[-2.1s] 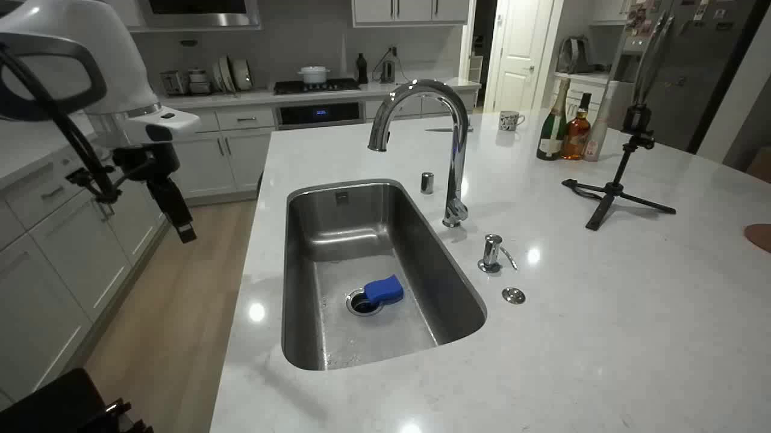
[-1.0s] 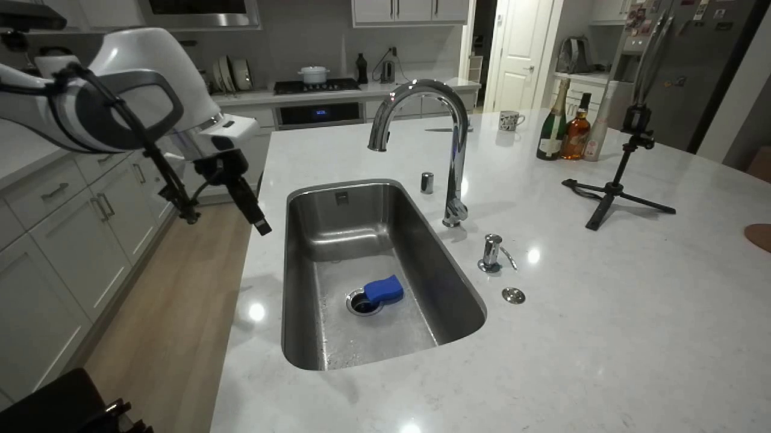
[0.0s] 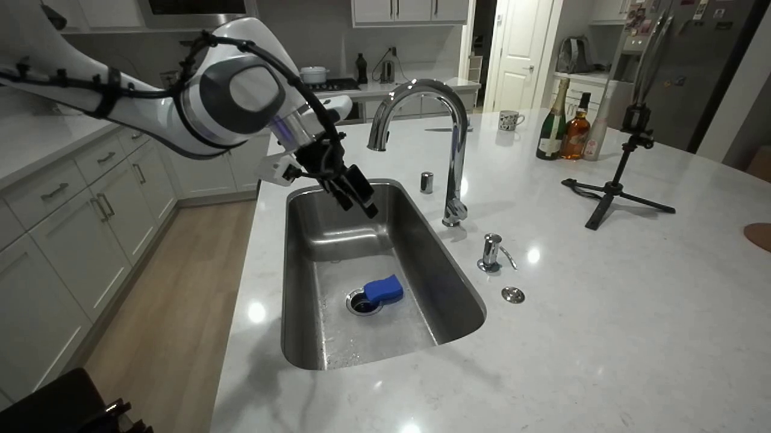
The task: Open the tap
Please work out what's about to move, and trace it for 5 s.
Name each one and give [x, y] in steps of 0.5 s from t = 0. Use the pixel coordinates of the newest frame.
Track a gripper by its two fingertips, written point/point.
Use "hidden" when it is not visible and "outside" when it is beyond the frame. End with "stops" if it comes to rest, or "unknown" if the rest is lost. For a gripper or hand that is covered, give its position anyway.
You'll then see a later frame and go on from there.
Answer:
gripper: [374, 214]/[350, 208] [377, 216]/[353, 210] [403, 205]/[378, 202] [429, 204]/[400, 208] [433, 202]/[404, 207] [439, 183]/[405, 193] [443, 180]/[408, 192] [448, 189]/[415, 199] [452, 198]/[418, 212] [464, 189]/[431, 208] [464, 192]/[431, 211]

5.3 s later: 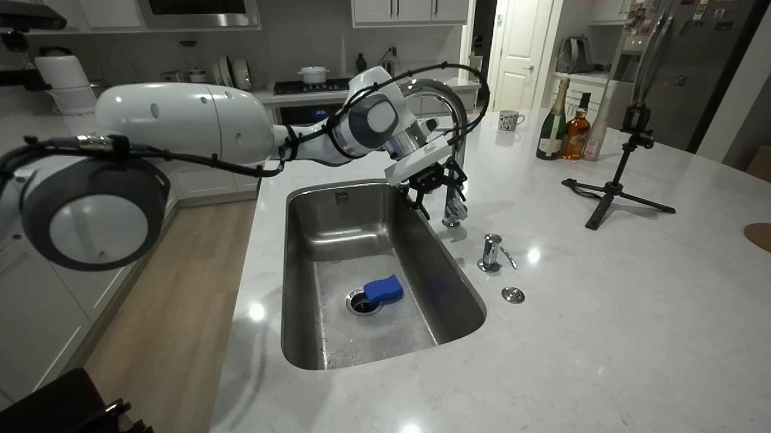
gripper: [462, 199]/[430, 217] [463, 198]/[432, 217] [471, 196]/[442, 217] [467, 200]/[440, 221] [464, 193]/[438, 215] [467, 191]/[442, 213] [470, 196]/[450, 214] [465, 204]/[456, 211] [464, 206]/[456, 212] [465, 207]/[457, 214] [485, 218]/[476, 225]

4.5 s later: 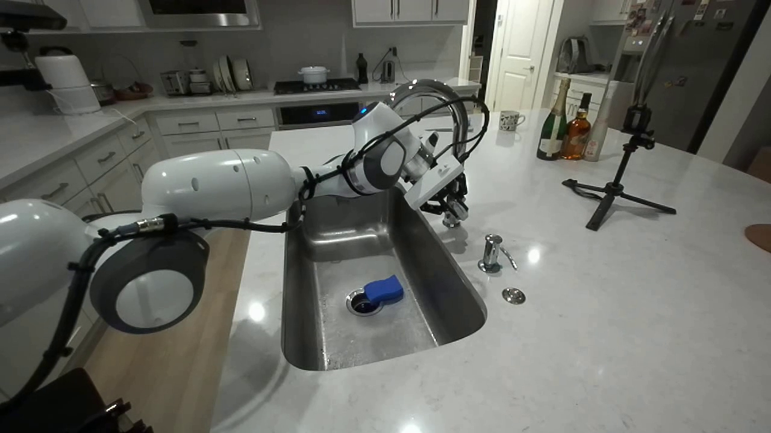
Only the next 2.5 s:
gripper: [465, 208]/[457, 214] [489, 219]/[480, 226] [522, 228]/[510, 237] [526, 212]/[495, 234] [525, 188]/[485, 214] [502, 200]/[458, 216]

